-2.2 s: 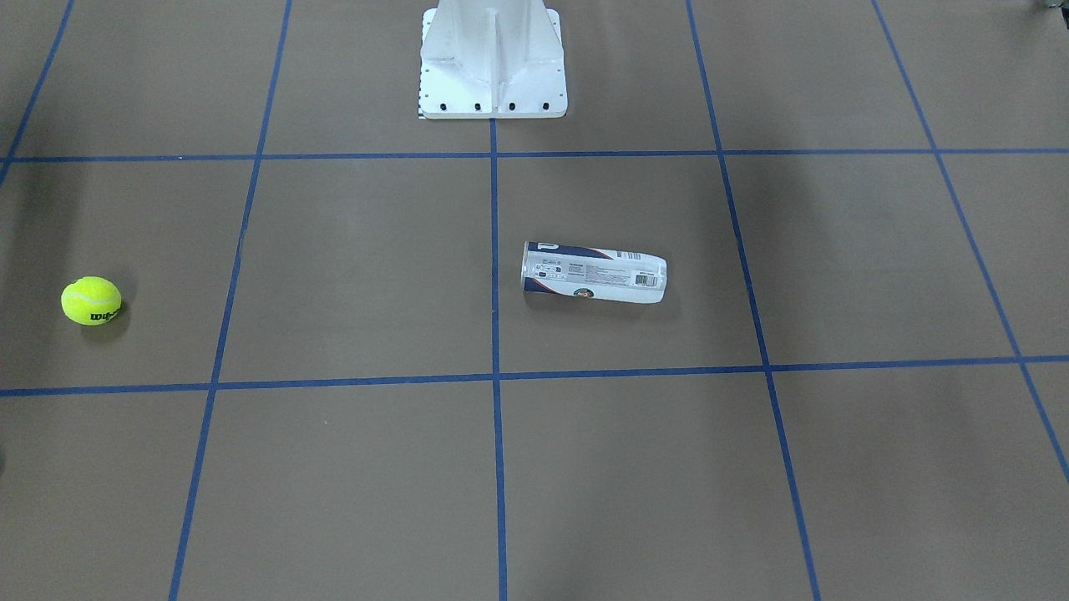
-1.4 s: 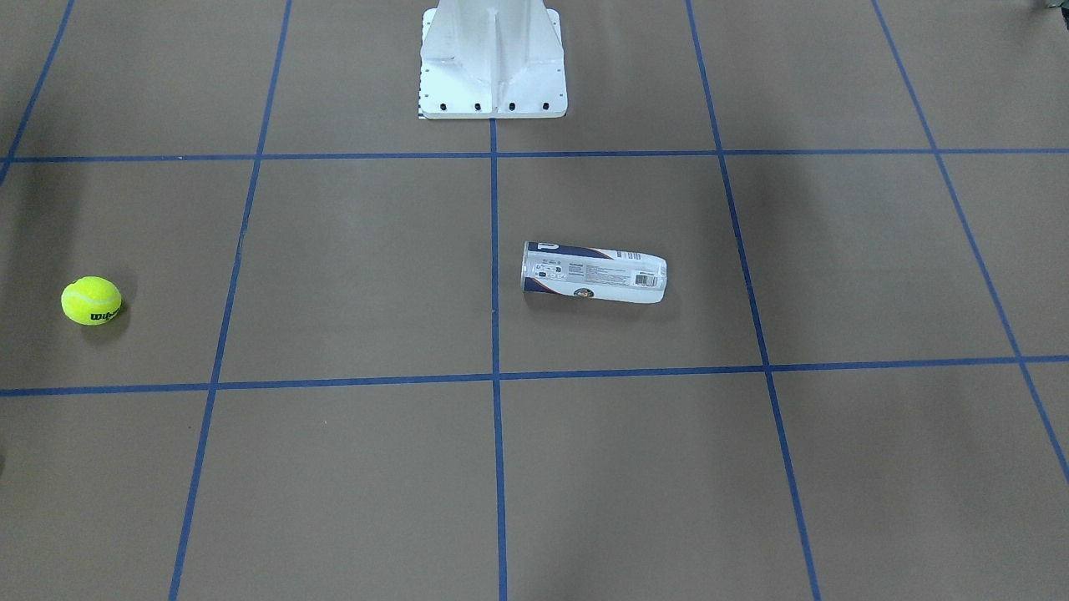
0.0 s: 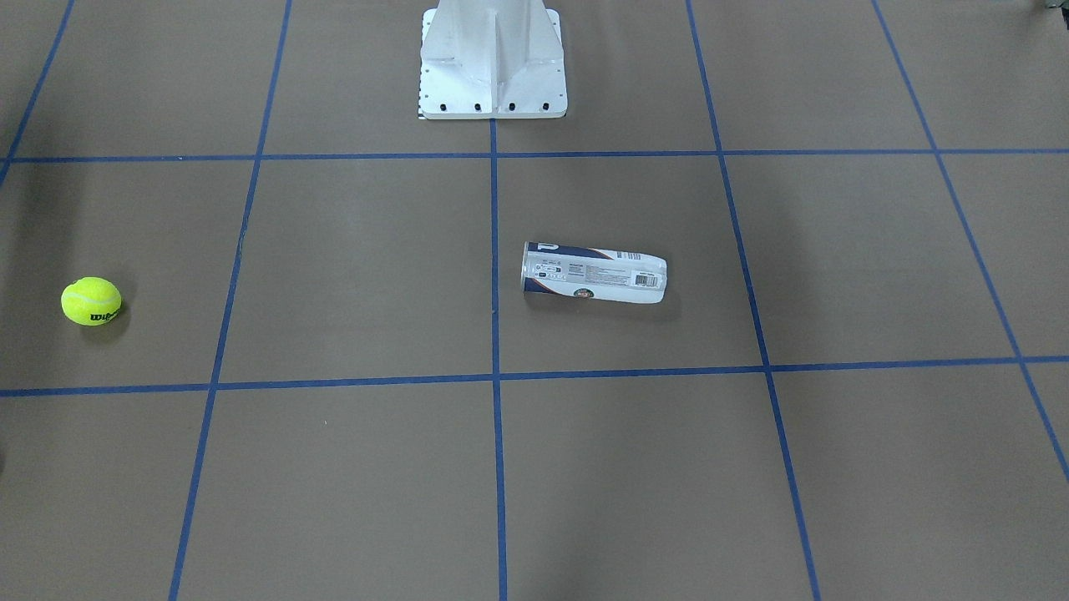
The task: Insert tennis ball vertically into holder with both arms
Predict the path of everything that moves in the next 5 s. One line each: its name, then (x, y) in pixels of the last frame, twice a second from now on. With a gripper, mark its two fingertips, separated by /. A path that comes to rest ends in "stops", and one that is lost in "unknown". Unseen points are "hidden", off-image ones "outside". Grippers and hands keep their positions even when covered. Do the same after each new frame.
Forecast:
robot's left gripper: (1032, 280)/(948, 245) (796, 275)/(738, 220) (637, 262)/(603, 200) (581, 273)/(564, 218) (560, 271)/(553, 218) (527, 266)/(525, 218) (526, 283)/(524, 235) (524, 287)/(522, 240) stops

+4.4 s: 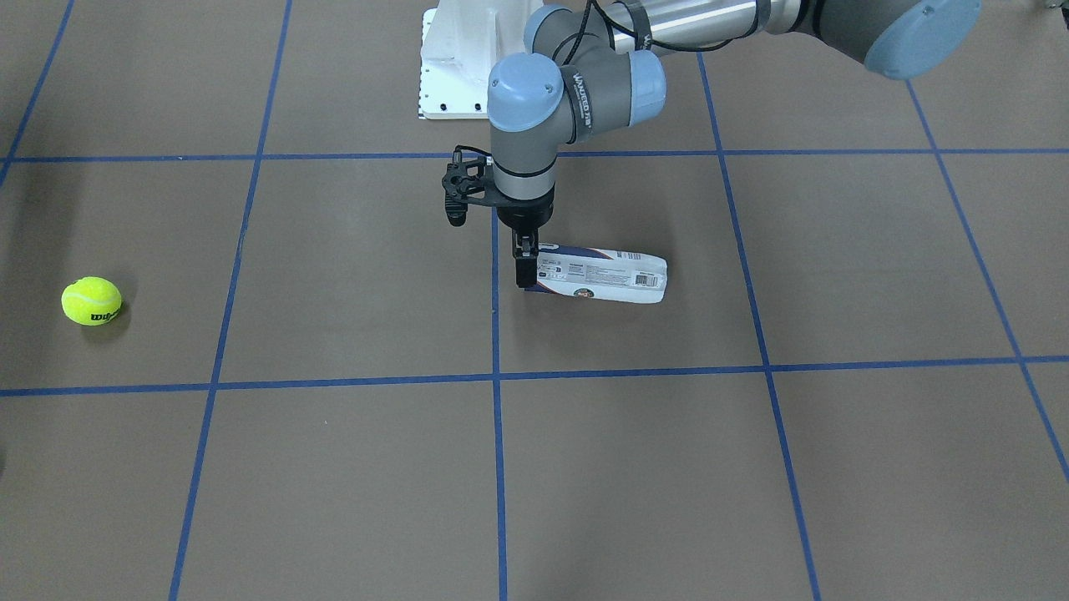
white tennis ball can: (595, 274) (595, 274) (588, 272) (568, 268) (548, 264) (525, 264) (502, 264) (503, 273) (521, 289) (536, 303) (531, 297)
robot's left gripper: (525, 286)/(523, 239) (521, 288)/(520, 242) (523, 293)/(521, 248) (518, 292)/(514, 256) (456, 271)/(437, 234) (414, 253)/(380, 209) (474, 245)/(432, 196) (543, 270)/(495, 225) (564, 298)/(516, 257) (562, 297)/(514, 255) (554, 292)/(508, 250)

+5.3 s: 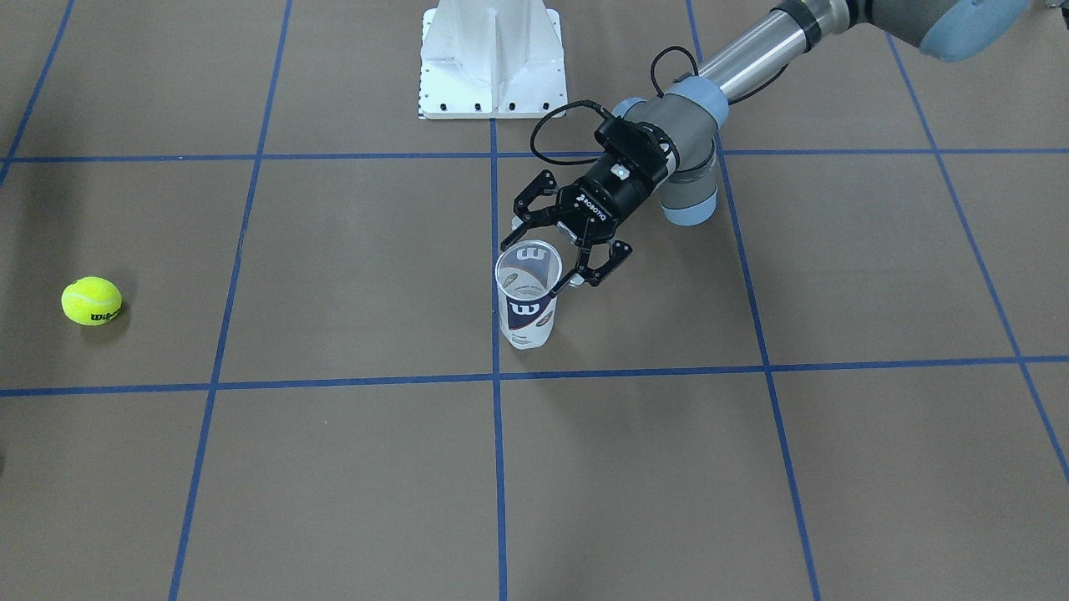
robot's left gripper: (551, 289)/(506, 247) (553, 291)/(508, 250) (556, 292)/(510, 251) (567, 293)/(511, 243) (559, 282)/(503, 230) (573, 242)/(512, 187) (675, 221)/(616, 167) (714, 249)/(663, 200) (717, 267)/(666, 220) (719, 276)/(669, 230) (721, 278)/(670, 233)
robot's right gripper: outside outside outside outside outside outside outside outside (0, 269)/outside (71, 290)/(3, 305) (102, 290)/(36, 307)

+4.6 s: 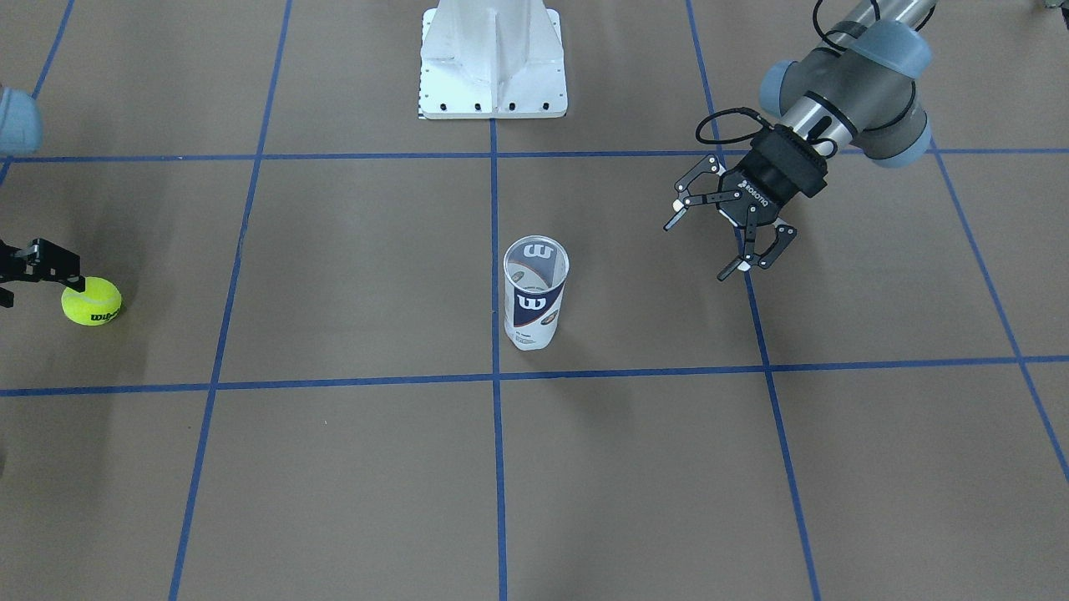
yellow tennis ball: (92, 300) (92, 300) (92, 300) (92, 300) (90, 298) (89, 295) (73, 290) (77, 291) (97, 297) stops
robot's left gripper: (719, 276)/(669, 231) (721, 278)/(670, 233) (721, 279)/(670, 233) (722, 281)/(672, 237) (722, 281)/(672, 236) (711, 290)/(661, 245) (653, 283)/(607, 236) (621, 292)/(578, 249) (593, 294)/(551, 251) (562, 306)/(520, 265) (562, 308)/(519, 267)
robot's right gripper: (79, 291)/(11, 307) (105, 291)/(39, 308) (114, 300)/(49, 317) (115, 303)/(50, 320) (120, 304)/(59, 320) (119, 302)/(73, 316) (96, 288)/(48, 306) (106, 294)/(56, 312) (128, 296)/(79, 315) stops

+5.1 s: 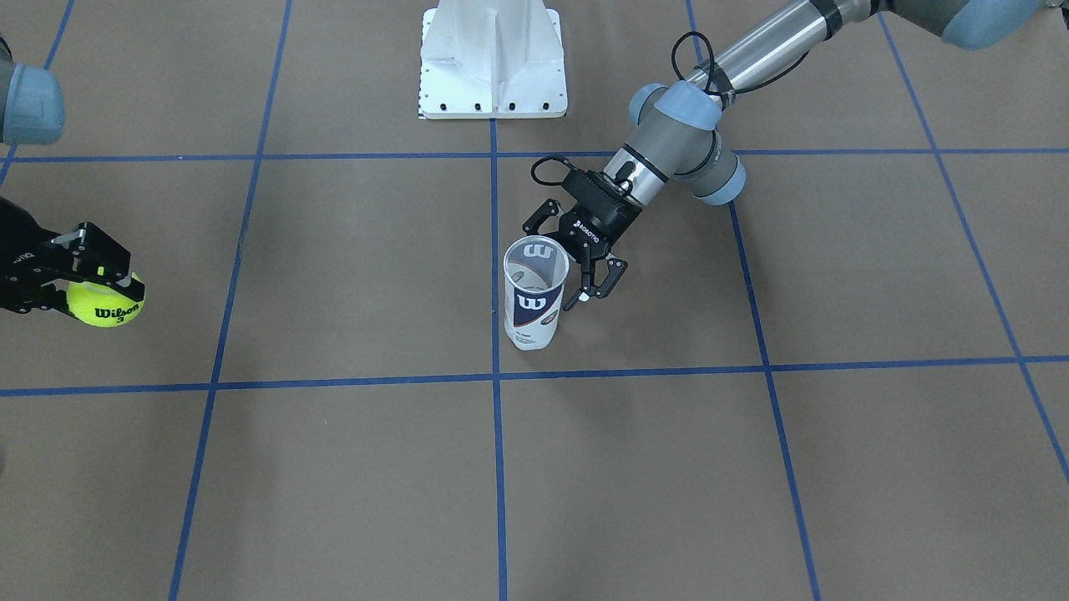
yellow tennis ball: (105, 299) (105, 299) (106, 299) (107, 299) (113, 299) (120, 299) (167, 293) (240, 281) (335, 260) (430, 240) (502, 229)
robot's left gripper: (563, 309)/(519, 270) (563, 314)/(517, 275) (560, 319)/(512, 281) (559, 333)/(510, 296) (553, 337)/(504, 300) (549, 336)/(500, 299) (548, 335)/(499, 298) (548, 336)/(499, 299) (544, 335)/(497, 299) (535, 334)/(495, 303) (530, 333)/(494, 305)
robot's right gripper: (136, 297)/(87, 315) (137, 297)/(87, 316) (136, 298)/(87, 317) (137, 297)/(88, 316) (140, 297)/(91, 316) (167, 296)/(118, 316) (236, 285)/(187, 304) (343, 260)/(293, 279) (447, 244)/(395, 261) (508, 224)/(455, 241) (535, 222)/(483, 238)

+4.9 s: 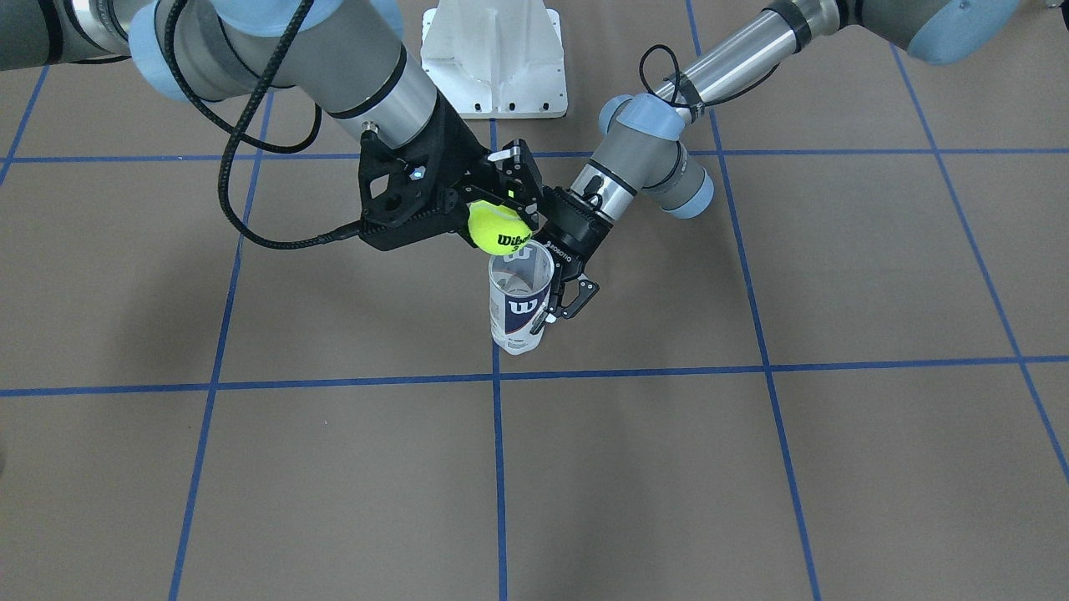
yellow tennis ball: (499, 225) (508, 240) (517, 255) (521, 264) (521, 265) (521, 265) (521, 265) (521, 268) (521, 271) (521, 273) (520, 290)
robot's right gripper: (531, 221)/(479, 237) (545, 237)/(493, 252) (552, 245)/(499, 260) (559, 239)/(486, 259) (560, 232)/(486, 253) (558, 229)/(485, 251) (558, 230)/(484, 252) (545, 242)/(503, 254) (524, 256)/(524, 256) stops

